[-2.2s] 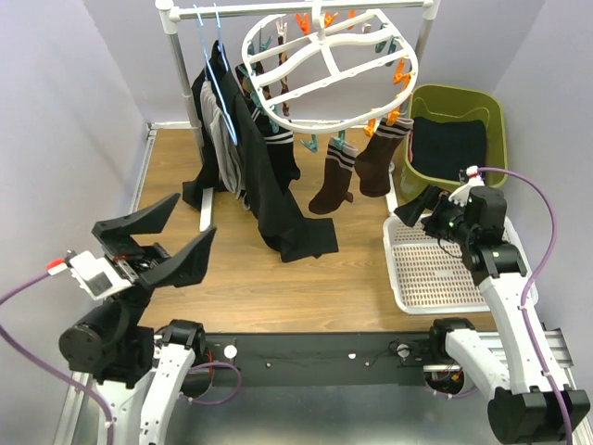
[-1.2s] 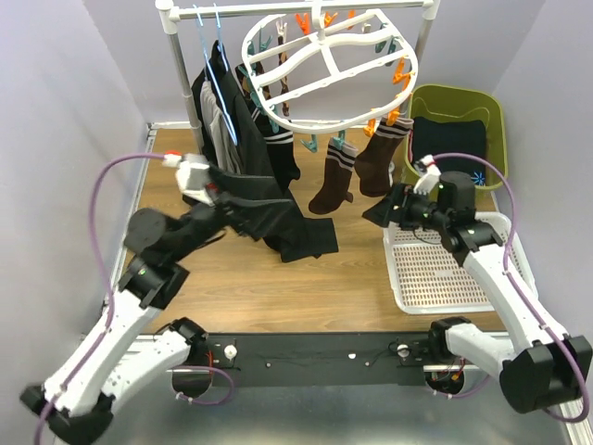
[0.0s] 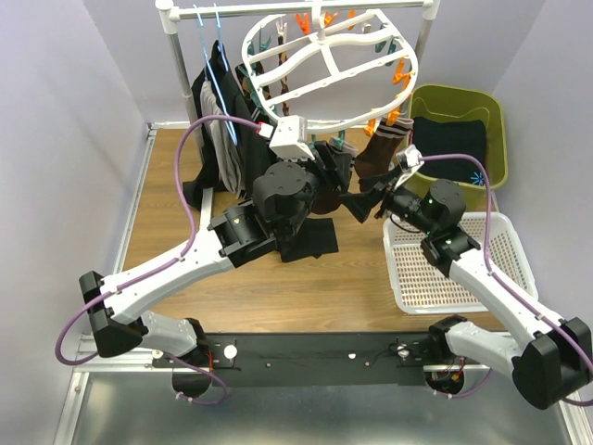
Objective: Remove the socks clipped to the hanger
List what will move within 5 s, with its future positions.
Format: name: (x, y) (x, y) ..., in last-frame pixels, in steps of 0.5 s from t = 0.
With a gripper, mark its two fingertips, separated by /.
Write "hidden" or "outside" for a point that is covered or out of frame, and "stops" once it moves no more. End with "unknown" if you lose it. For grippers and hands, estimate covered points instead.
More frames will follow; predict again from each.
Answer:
brown striped sock: (335, 182) (333, 183) (331, 186) (332, 189) (332, 190) (332, 192) (335, 204) (357, 218) (403, 220) (429, 232) (431, 252)
brown striped sock: (379, 158) (379, 158) (379, 158) (378, 159) (376, 159) (375, 160) (373, 160) (373, 160) (372, 165) (368, 171) (368, 169)
robot's left gripper: (326, 155)/(349, 153) (323, 156)/(346, 153) (323, 149)/(346, 144) (327, 155)/(350, 149) (316, 148)/(340, 140) (313, 141)/(336, 132) (323, 132)/(329, 130) stops
robot's right gripper: (339, 196)/(358, 180) (335, 193)/(338, 190) (327, 193)/(327, 193) (329, 194)/(329, 194) (330, 194)/(330, 194) (331, 196)/(331, 196) (332, 197)/(332, 197) (356, 204)/(356, 204) (436, 199)/(436, 199) (454, 223)/(454, 223) (429, 209)/(462, 224)

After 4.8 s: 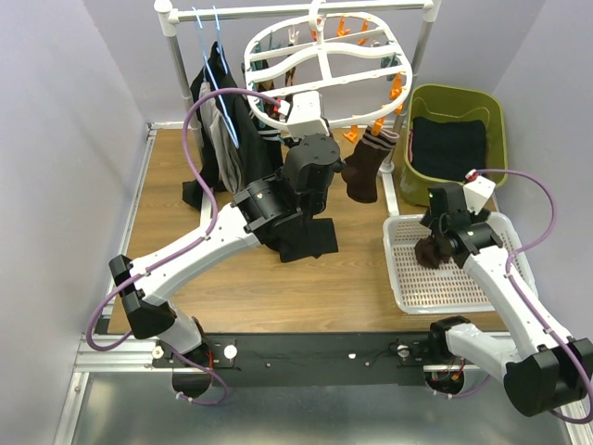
brown striped sock: (367, 166) (370, 173) (369, 170) (366, 169) (363, 171) (360, 184) (364, 181) (366, 181) (367, 179) (363, 177) (359, 179)
robot's left gripper: (323, 135)/(329, 134) (324, 137)/(330, 136) (325, 137)/(331, 137) (323, 137)/(329, 137) (323, 139)/(328, 138) (321, 146)/(329, 146) (310, 180)/(333, 189) (351, 216)/(371, 229) (360, 207)/(381, 216) (351, 200)/(351, 200) (356, 209)/(356, 209)
robot's right gripper: (437, 217)/(463, 231) (404, 202)/(437, 209) (364, 190)/(389, 179) (362, 190)/(385, 176) (359, 183)/(363, 178) (355, 193)/(355, 193) (360, 196)/(360, 196) (362, 194)/(362, 194) (363, 195)/(363, 195) (364, 196)/(365, 196) (374, 156)/(390, 150)

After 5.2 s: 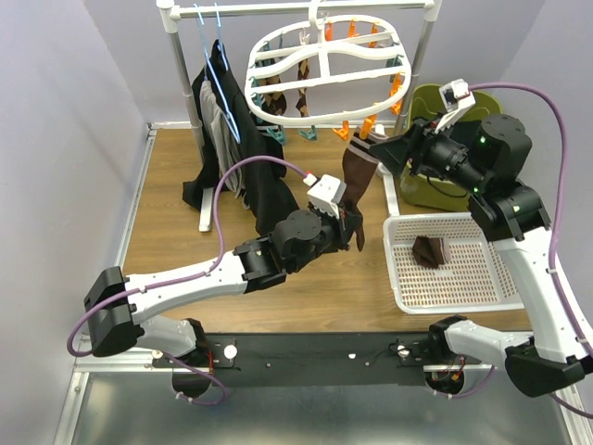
brown striped sock: (358, 180) (358, 184) (361, 184) (361, 187) (352, 228) (352, 236) (353, 244) (353, 250) (354, 245) (358, 224) (401, 202)
black striped sock: (271, 157) (271, 157) (271, 157) (271, 157) (270, 157) (283, 157) (296, 158) (306, 159) (300, 160) (290, 157) (284, 157)
robot's left gripper: (360, 216)/(360, 216) (363, 220)/(363, 220) (362, 219)/(362, 219) (363, 221)/(363, 221) (360, 228)/(360, 228) (354, 232)/(354, 232) (353, 233)/(353, 233) (362, 243)/(362, 243) (366, 248)/(366, 248) (338, 228)/(352, 240) (286, 226)/(299, 231)
robot's right gripper: (370, 147)/(387, 140) (360, 138)/(377, 126) (357, 130)/(373, 118) (357, 127)/(369, 118) (363, 122)/(363, 122) (357, 153)/(380, 143) (359, 234)/(374, 216) (356, 255)/(360, 235) (355, 248)/(355, 248) (357, 231)/(357, 231) (429, 179)/(429, 179)

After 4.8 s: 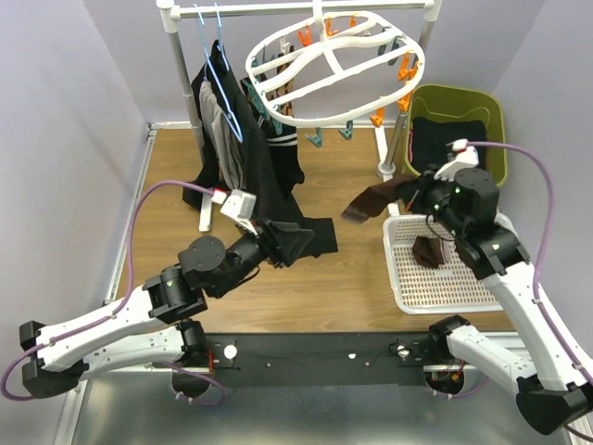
brown striped sock: (376, 197) (448, 211) (418, 246) stops
black striped sock: (285, 159) (280, 155) (275, 152) (275, 152) (275, 152) (275, 154) (290, 162) (307, 170) (321, 178) (329, 184) (332, 186)
robot's left gripper: (298, 225)/(311, 231) (273, 226)/(286, 229) (269, 226)/(282, 229) (266, 224)/(277, 226) (264, 226)/(274, 227) (259, 225)/(269, 227) (271, 223)/(281, 225) (293, 200)/(305, 204) (287, 184)/(304, 183) (285, 157)/(304, 152) (301, 136)/(316, 138)
robot's right gripper: (399, 185)/(399, 185) (455, 195)/(463, 199) (417, 201)/(452, 208) (325, 203)/(344, 191) (289, 190)/(301, 179) (277, 172)/(278, 171) (296, 176)/(296, 176) (317, 185)/(317, 185) (331, 203)/(331, 203) (340, 207)/(340, 207) (345, 209)/(345, 209)

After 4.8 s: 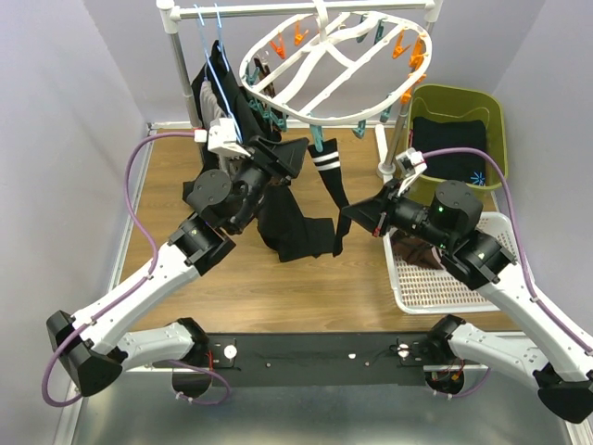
black striped sock: (333, 186) (331, 185) (329, 184) (328, 184) (333, 188) (337, 193) (345, 202) (349, 209) (350, 208) (353, 236) (353, 264)
robot's left gripper: (290, 141)/(306, 138) (308, 141)/(323, 144) (312, 187)/(325, 195) (339, 226)/(352, 238) (334, 216)/(353, 224) (347, 219)/(347, 219) (360, 233)/(360, 233) (368, 242)/(368, 242) (370, 241)/(370, 241) (369, 240)/(369, 240) (367, 247)/(367, 247)
robot's right gripper: (343, 209)/(343, 209) (345, 211)/(345, 211) (341, 211)/(341, 211) (337, 204)/(337, 204) (340, 204)/(340, 204) (340, 205)/(341, 205) (323, 177)/(342, 170) (320, 156)/(342, 148) (318, 144)/(335, 138) (316, 137)/(324, 135) (320, 137)/(326, 135)

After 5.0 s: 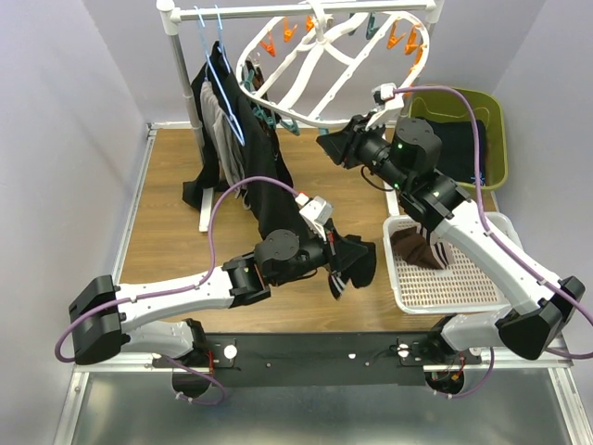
black striped sock: (353, 264) (348, 255) (344, 246) (343, 237) (336, 239) (330, 239) (334, 241) (338, 243) (352, 231) (423, 253) (451, 281)
white oval clip hanger: (333, 64) (335, 83) (335, 99) (325, 100) (332, 84) (337, 70) (333, 73) (330, 75) stops
white clothes rack with garments: (297, 108) (303, 121) (307, 132) (303, 133) (300, 120) (298, 108) stops
robot's left gripper: (367, 247)/(367, 247) (364, 236)/(364, 236) (360, 241)/(360, 241) (354, 221)/(354, 221) (341, 207)/(341, 207) (339, 228)/(339, 228) (341, 235)/(341, 235) (348, 244)/(348, 244) (326, 230)/(340, 240) (287, 221)/(300, 226) (293, 222)/(306, 226)
robot's right gripper: (320, 137)/(326, 135) (330, 168)/(359, 157) (348, 245)/(362, 219) (340, 225)/(357, 204) (320, 197)/(339, 177) (305, 188)/(319, 168) (342, 254)/(346, 224) (338, 262)/(338, 250) (343, 230)/(343, 230) (437, 218)/(437, 218) (444, 217)/(477, 238)

